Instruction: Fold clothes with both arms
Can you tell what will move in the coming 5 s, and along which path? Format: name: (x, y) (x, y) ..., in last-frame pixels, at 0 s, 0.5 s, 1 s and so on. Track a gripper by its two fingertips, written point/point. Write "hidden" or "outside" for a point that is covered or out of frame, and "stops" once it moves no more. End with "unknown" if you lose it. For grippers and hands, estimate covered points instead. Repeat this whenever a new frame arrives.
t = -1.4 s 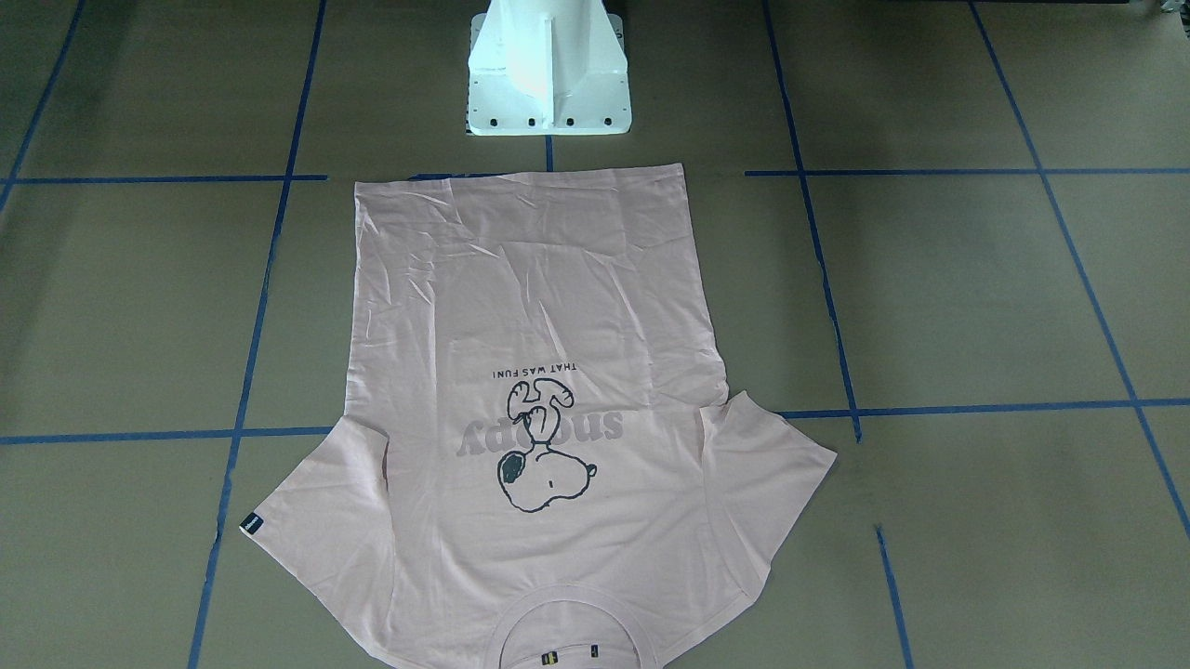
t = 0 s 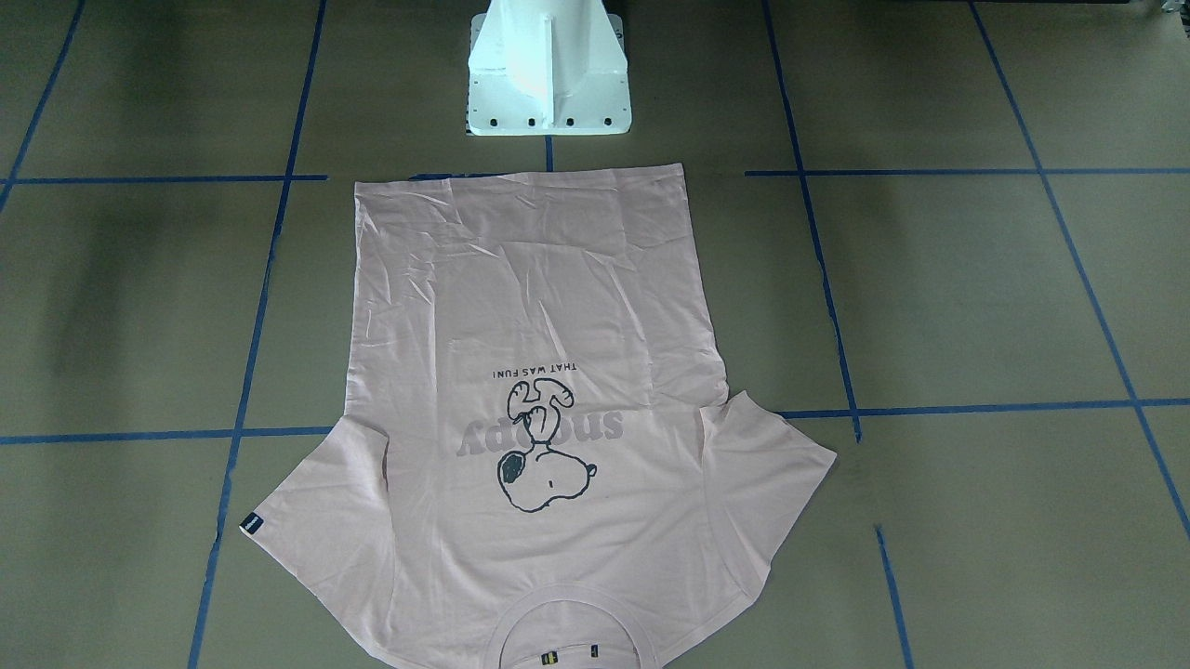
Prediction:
robot's right gripper: outside (127, 492)/(46, 510) (228, 523)/(147, 540) (281, 526)/(204, 542) (289, 522)/(216, 537) (286, 523)/(221, 536) (264, 532)/(255, 534) (288, 530)/(287, 531) (385, 505)/(383, 506) (442, 528)/(441, 528) (470, 524)/(442, 531)

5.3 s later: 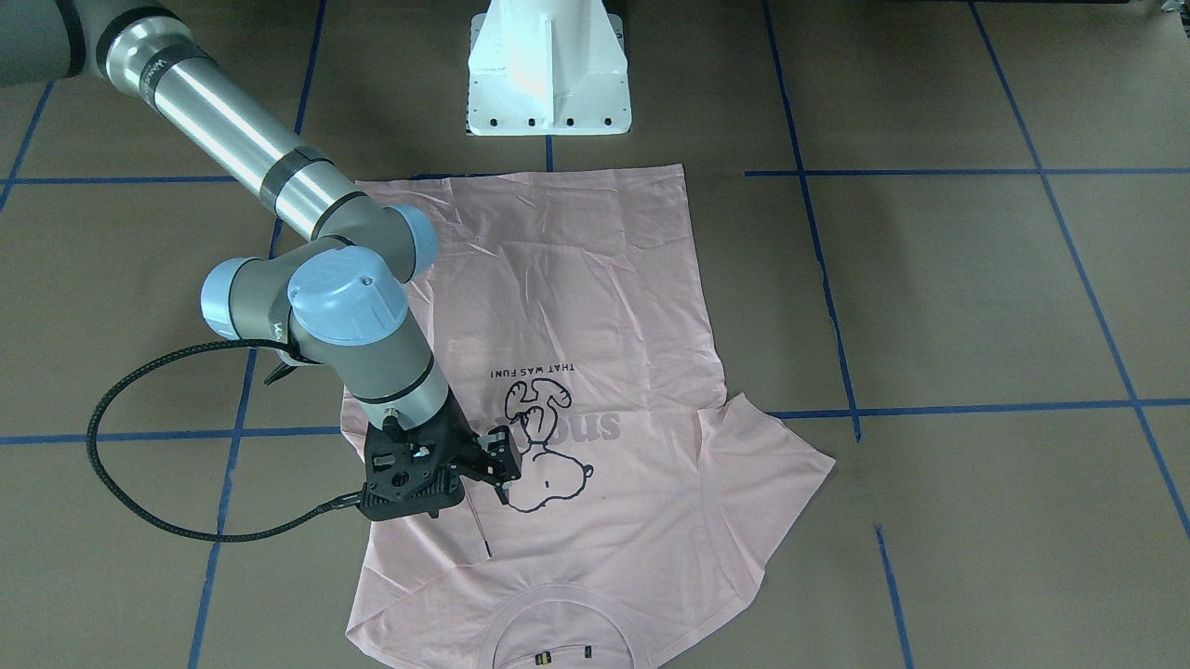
robot's left gripper: outside (1128, 432)/(1051, 421) (947, 449)/(876, 446) (863, 458)/(796, 461) (859, 462)/(796, 466) (849, 460)/(792, 463) (837, 464)/(801, 466) (812, 465)/(812, 465) (741, 447)/(741, 447) (645, 483)/(644, 483) (628, 486)/(608, 491)
robot's right gripper: (503, 502)/(444, 514) (492, 406)/(412, 407) (353, 363)/(269, 368) (288, 361)/(203, 371) (286, 361)/(201, 371) (288, 361)/(202, 371) (288, 361)/(203, 371) (290, 361)/(205, 371) (288, 363)/(204, 374) stops

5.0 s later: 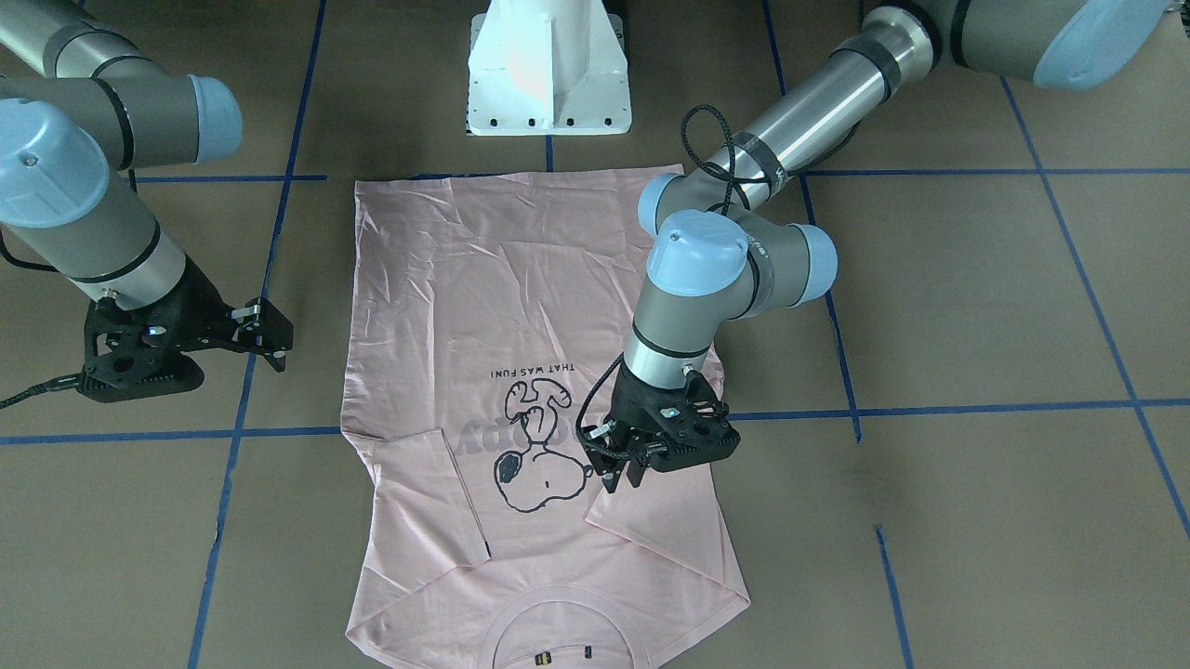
robot's left gripper: (629, 486)/(608, 491) (644, 453)/(579, 464) (686, 365)/(621, 374) (744, 295)/(678, 303) (768, 268)/(702, 273) (757, 262)/(692, 267) (746, 260)/(681, 263) (743, 259)/(678, 263) (738, 258)/(673, 261) stops
robot's right gripper: (281, 366)/(198, 378) (282, 363)/(200, 373) (295, 305)/(221, 309) (340, 240)/(276, 240) (397, 206)/(337, 204) (403, 203)/(344, 201) (395, 205)/(338, 202) (392, 203)/(335, 199) (384, 204)/(349, 201) (372, 202)/(355, 201) (369, 195)/(368, 195)

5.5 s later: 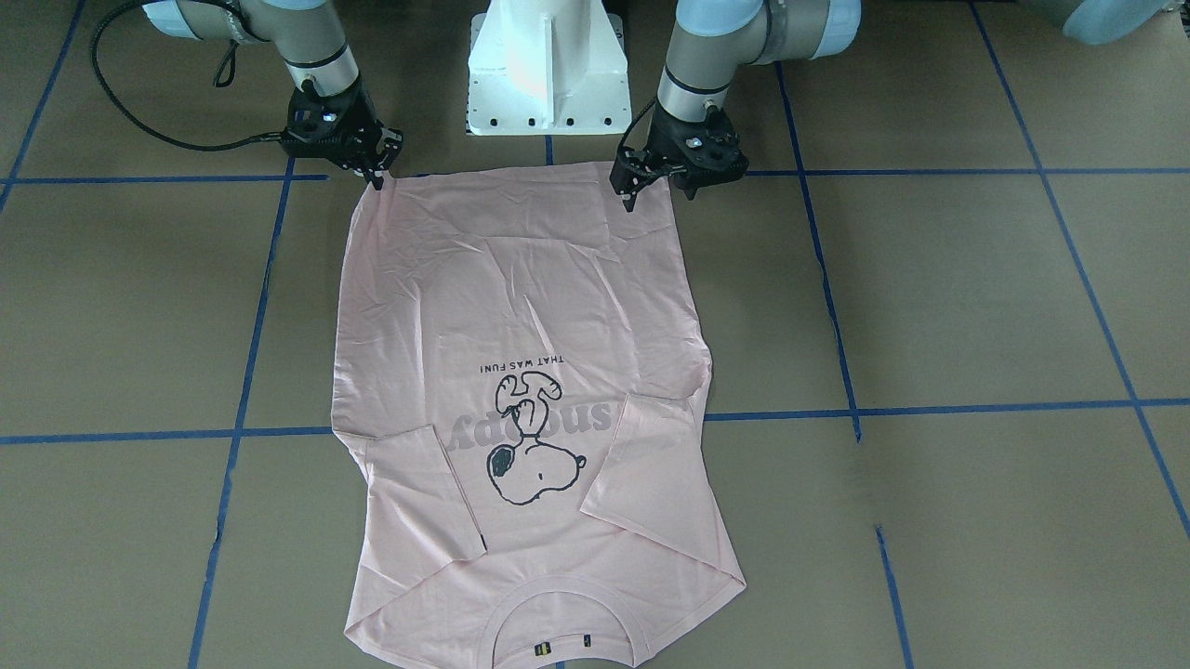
pink Snoopy T-shirt: (526, 426) (526, 426) (526, 426) (526, 426) (526, 426) (526, 426) (526, 426) (526, 426) (530, 409) (540, 369) (549, 329)
robot's left gripper: (686, 203)/(629, 213) (669, 156)/(619, 172) (672, 154)/(623, 170) (679, 157)/(630, 172) (677, 157)/(628, 172) (679, 158)/(631, 173) (675, 163)/(636, 176) (652, 170)/(651, 170) (650, 167)/(649, 167) (666, 144)/(665, 144) (671, 67)/(670, 68)
robot's right gripper: (379, 188)/(379, 188) (386, 187)/(385, 187) (388, 184)/(387, 184) (388, 183)/(387, 183) (388, 183)/(387, 183) (388, 182)/(387, 182) (388, 182)/(387, 182) (389, 181)/(388, 181) (391, 176)/(390, 176) (396, 153)/(395, 153) (394, 117)/(393, 117)

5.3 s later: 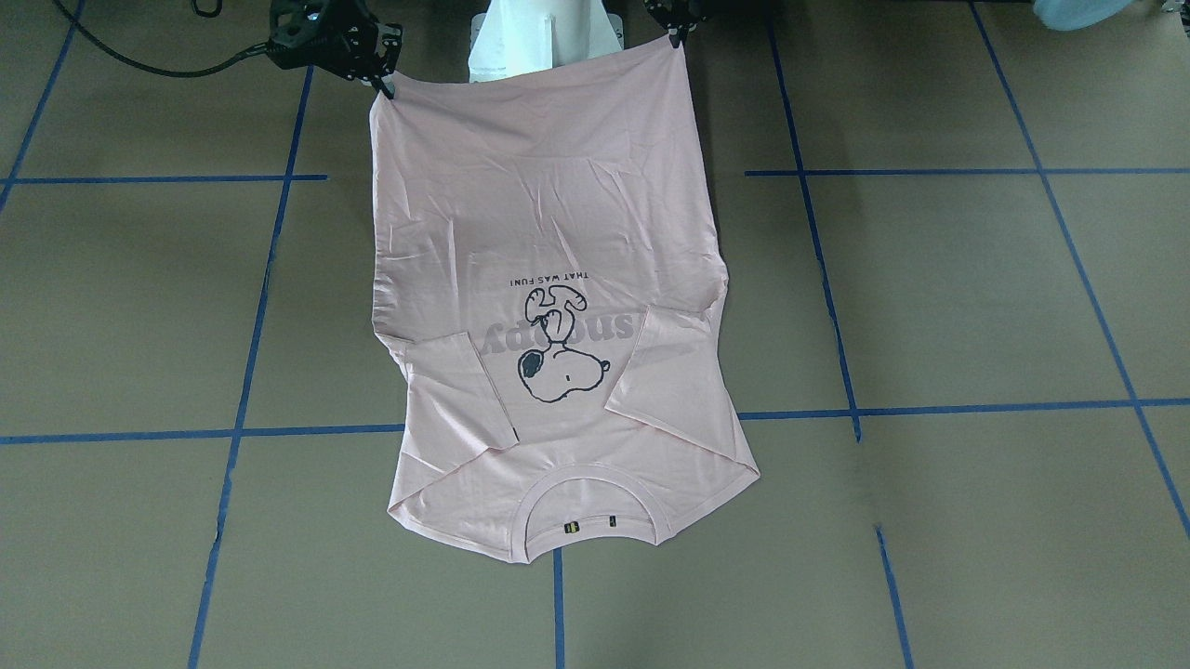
pink Snoopy T-shirt: (554, 307) (554, 322) (560, 361) (565, 392) (566, 411) (564, 424) stops
robot's left gripper: (676, 48)/(674, 49) (692, 87)/(691, 88) (722, 152)/(721, 152) (757, 235)/(756, 235) (777, 361)/(776, 361) (775, 418)/(774, 418) (780, 438)/(779, 438) (798, 459)/(796, 459) (792, 461)/(790, 461) (782, 459)/(780, 459) (804, 447)/(754, 461)
robot's right gripper: (391, 97)/(391, 97) (391, 125)/(390, 125) (384, 207)/(383, 207) (368, 330)/(366, 330) (369, 459)/(368, 459) (393, 520)/(392, 520) (402, 530)/(401, 531) (406, 531)/(405, 531) (411, 527)/(409, 527) (420, 517)/(411, 519) (446, 497)/(388, 507)

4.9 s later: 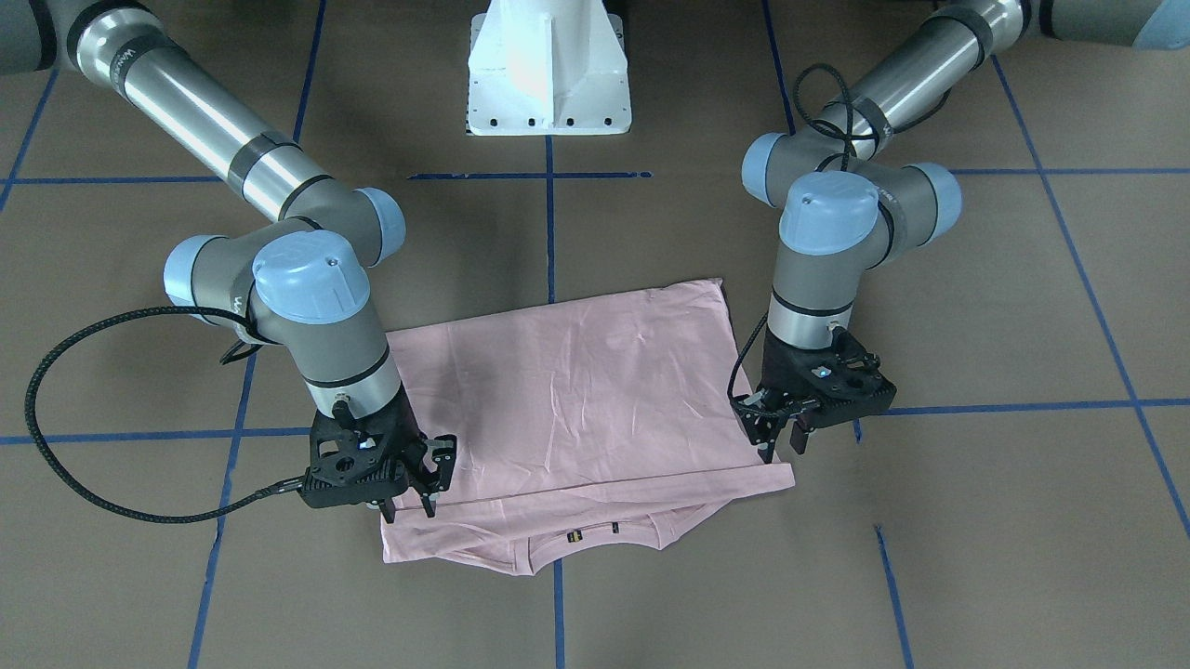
pink Snoopy T-shirt: (571, 427) (571, 427) (571, 427) (571, 427) (571, 427) (571, 427) (556, 412) (508, 362) (460, 312) (428, 279) (428, 279)
robot's left gripper: (800, 451)/(760, 462) (802, 430)/(734, 446) (781, 408)/(715, 424) (766, 399)/(701, 415) (763, 398)/(699, 413) (762, 397)/(698, 413) (761, 397)/(697, 412) (750, 389)/(685, 404) (732, 374)/(668, 386) (711, 344)/(648, 352) (654, 233)/(596, 246)
robot's right gripper: (441, 508)/(392, 516) (412, 424)/(339, 435) (398, 353)/(332, 354) (402, 345)/(339, 344) (404, 346)/(346, 345) (384, 349)/(370, 349) (373, 338)/(371, 338) (312, 253)/(311, 253) (334, 143)/(332, 143) (370, 112)/(337, 115) (380, 148)/(321, 152)

